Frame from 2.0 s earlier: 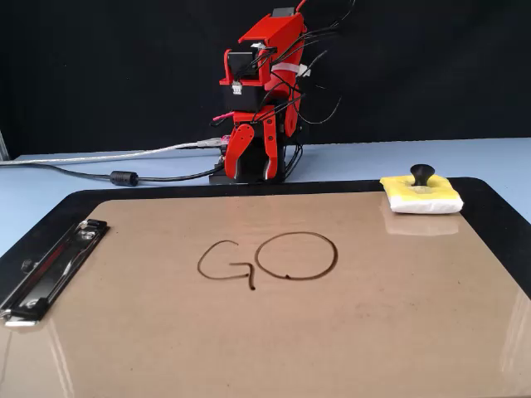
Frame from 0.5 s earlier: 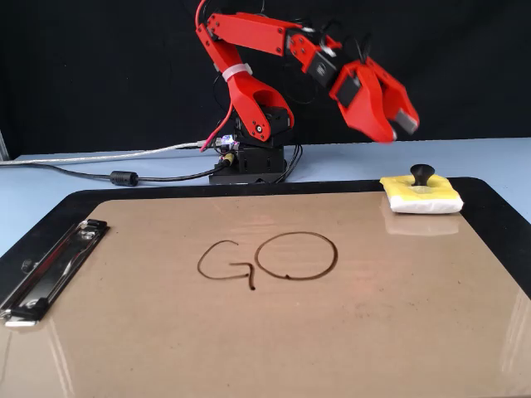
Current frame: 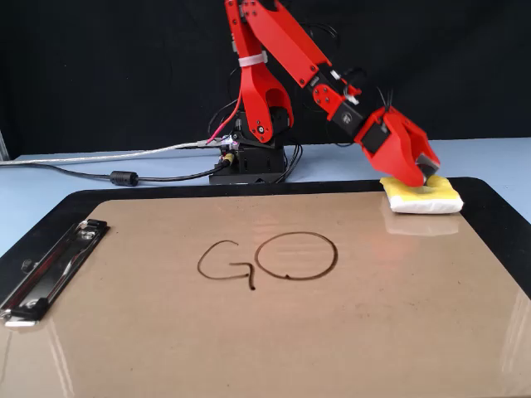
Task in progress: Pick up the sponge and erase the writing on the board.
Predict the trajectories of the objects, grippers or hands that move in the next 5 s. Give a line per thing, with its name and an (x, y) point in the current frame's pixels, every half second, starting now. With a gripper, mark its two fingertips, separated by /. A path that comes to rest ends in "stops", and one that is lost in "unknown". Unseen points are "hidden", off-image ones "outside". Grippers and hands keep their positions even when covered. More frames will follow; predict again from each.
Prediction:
yellow and white sponge with black knob: (421, 192) (424, 193) (423, 177) (272, 167) (186, 200) (209, 225) (205, 250) (203, 261) (213, 270) (228, 280) (244, 289)
red robot gripper: (419, 185)/(435, 172) (422, 191)/(435, 177) (421, 175)/(434, 161) (257, 163)/(285, 161) (169, 192)/(195, 198) (192, 219)/(217, 223) (188, 241)/(215, 245) (185, 255)/(213, 260) (194, 267)/(223, 270) (210, 277)/(240, 279) (227, 287)/(258, 288)

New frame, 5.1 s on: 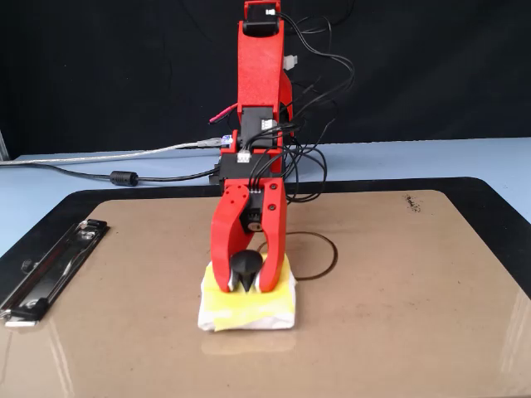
yellow and white sponge with black knob: (247, 291) (260, 239) (257, 257) (259, 245) (271, 214) (287, 240) (294, 243) (290, 204) (311, 218) (339, 243) (355, 240)
red robot gripper: (230, 289)/(261, 290) (244, 239)/(272, 239) (241, 259)/(270, 259) (243, 247)/(272, 247) (257, 214)/(282, 214) (272, 239)/(302, 237) (278, 245)/(307, 242) (278, 206)/(302, 204) (298, 219)/(325, 215) (326, 245)/(354, 239) (344, 240)/(372, 233)

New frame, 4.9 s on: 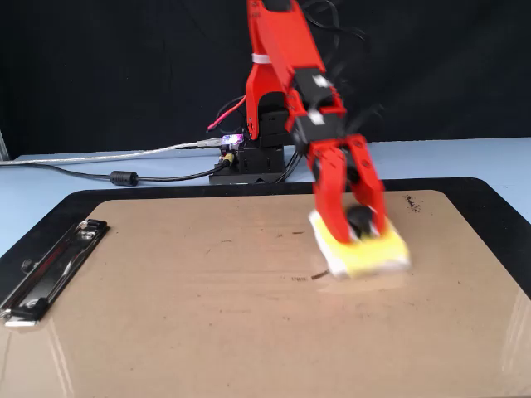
yellow and white sponge with black knob: (359, 241) (336, 233) (312, 225) (304, 218) (300, 210) (298, 208) (301, 230) (319, 239) (398, 192) (431, 201) (430, 201)
red robot gripper: (348, 241)/(377, 234) (325, 234)/(351, 229) (301, 226)/(326, 223) (293, 219)/(317, 216) (289, 211)/(312, 208) (286, 209)/(309, 206) (287, 231)/(314, 228) (307, 240)/(333, 236) (398, 194)/(416, 183) (417, 185)/(436, 169) (283, 151)/(318, 148)

